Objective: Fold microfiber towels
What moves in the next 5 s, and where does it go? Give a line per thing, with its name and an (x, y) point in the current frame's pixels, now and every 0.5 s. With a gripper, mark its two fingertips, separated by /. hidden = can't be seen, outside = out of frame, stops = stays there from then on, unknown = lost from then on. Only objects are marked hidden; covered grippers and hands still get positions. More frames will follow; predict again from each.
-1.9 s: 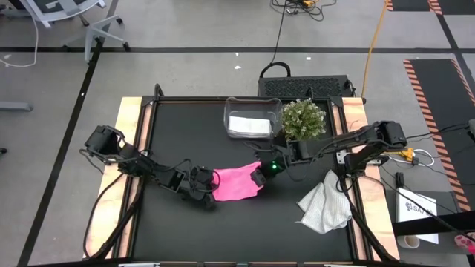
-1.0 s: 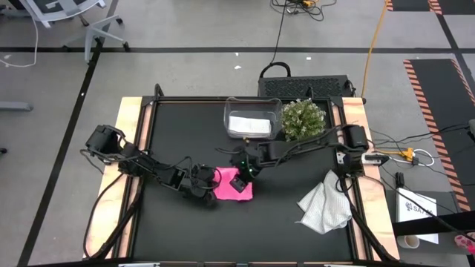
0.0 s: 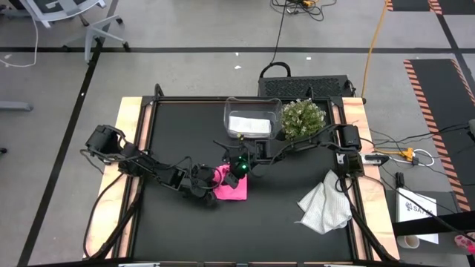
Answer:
pink microfiber towel: (229, 182) (225, 181) (220, 180) (218, 180) (220, 182) (219, 182) (215, 184) (217, 185) stops
left gripper: (217, 184)/(217, 182) (212, 181)/(212, 179) (207, 178)/(207, 176) (206, 177)/(206, 174) (215, 176)/(215, 174) (210, 180)/(209, 176) (203, 179)/(203, 176) (207, 179)/(207, 176) (212, 180)/(212, 177) stops

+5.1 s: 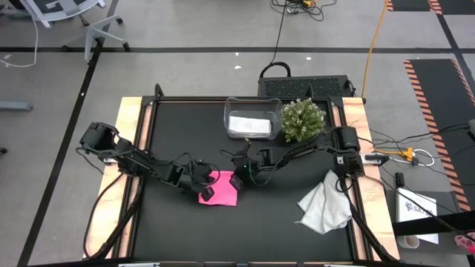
left gripper: (215, 180)/(215, 178) (215, 180)/(215, 178) (213, 180)/(213, 178) (212, 180)/(212, 178) (210, 183)/(210, 180) (207, 188)/(207, 186) (212, 188)/(212, 185) stops
right gripper: (231, 179)/(232, 175) (215, 192)/(215, 190) (215, 194)/(215, 192) (214, 197)/(214, 194) (214, 198)/(214, 196) (213, 197)/(213, 195) (220, 196)/(220, 194) (214, 184)/(214, 182) (209, 179)/(209, 176) (209, 182)/(209, 180) (213, 181)/(213, 179)

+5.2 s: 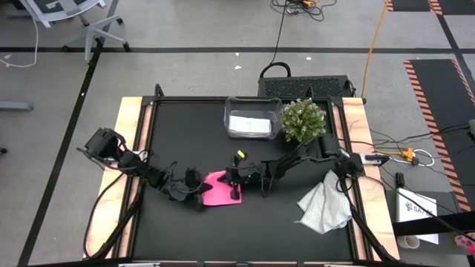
left gripper: (213, 188)/(213, 185) (213, 188)/(213, 185) (211, 184)/(211, 182) (209, 181)/(209, 179) (212, 189)/(212, 187) (217, 194)/(217, 191) (217, 195)/(217, 194) stops
right gripper: (217, 180)/(217, 178) (221, 182)/(221, 180) (220, 189)/(220, 187) (218, 196)/(218, 194) (217, 195)/(217, 192) (217, 194)/(217, 192) (220, 194)/(220, 192) (224, 182)/(224, 179) (217, 176)/(217, 174) (230, 181)/(230, 178) (239, 186)/(239, 183)

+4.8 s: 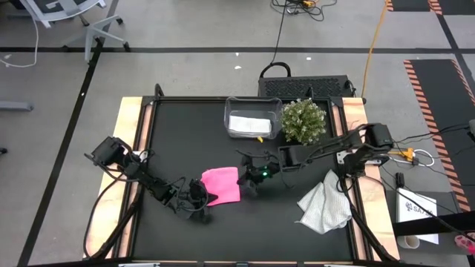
pink microfiber towel: (220, 185) (220, 185) (220, 185) (226, 186) (231, 186) (231, 186) (232, 183) (232, 183) (231, 184) stops
left gripper: (218, 197)/(218, 196) (218, 197)/(218, 196) (218, 197)/(218, 196) (223, 198)/(223, 196) (227, 198)/(227, 196) (228, 198)/(228, 195) (231, 196)/(231, 193) (233, 194)/(233, 192) (227, 189)/(226, 186) (217, 187)/(213, 178) (216, 180)/(217, 172)
right gripper: (237, 184)/(237, 181) (240, 189)/(240, 186) (239, 187)/(239, 185) (246, 186)/(246, 183) (251, 186)/(251, 182) (243, 188)/(243, 185) (240, 183)/(240, 181) (240, 182)/(240, 180) (240, 183)/(240, 181) stops

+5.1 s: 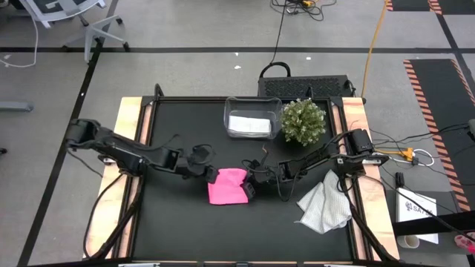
pink microfiber towel: (228, 186) (228, 186) (230, 187) (229, 186) (230, 178) (241, 146) (251, 116) (253, 112) (249, 114) stops
left gripper: (216, 178)/(219, 171) (213, 184)/(214, 175) (218, 185)/(220, 178) (219, 184)/(220, 181) (221, 177)/(222, 174) (233, 147)/(234, 144) (244, 118)/(245, 115) (245, 114)/(245, 111) (240, 115)/(240, 112) (237, 116)/(237, 113) (237, 119)/(240, 111)
right gripper: (240, 186)/(240, 184) (240, 186)/(240, 184) (240, 186)/(240, 184) (240, 186)/(240, 184) (238, 178)/(238, 176) (246, 148)/(246, 146) (257, 118)/(257, 116) (261, 110)/(261, 108) (256, 116)/(256, 114) stops

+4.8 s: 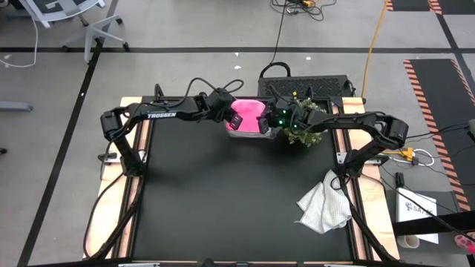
pink microfiber towel: (247, 116) (249, 120) (251, 122) (249, 122) (246, 121) (241, 117) (230, 119) (225, 120) stops
clear plastic container: (252, 118) (252, 118) (252, 118) (252, 118) (250, 117) (240, 117) (229, 117) (225, 117) stops
folded white towel: (249, 126) (249, 126) (249, 126) (249, 126) (247, 125) (239, 123) (228, 124) (223, 125) stops
left gripper: (237, 116)/(237, 113) (236, 122)/(243, 108) (236, 122)/(243, 108) (236, 122)/(243, 108) (231, 123)/(240, 109) (217, 127)/(230, 109) (210, 128)/(223, 111) (198, 142)/(212, 129) (191, 165)/(201, 153) (191, 174)/(198, 162) (191, 174)/(198, 162)
right gripper: (256, 119)/(256, 116) (256, 119)/(257, 117) (263, 126)/(268, 111) (261, 121)/(265, 110) (248, 131)/(259, 112) (246, 136)/(256, 116) (246, 136)/(256, 116) (246, 136)/(256, 116) (255, 158)/(259, 139) (274, 192)/(271, 176) (285, 210)/(281, 196)

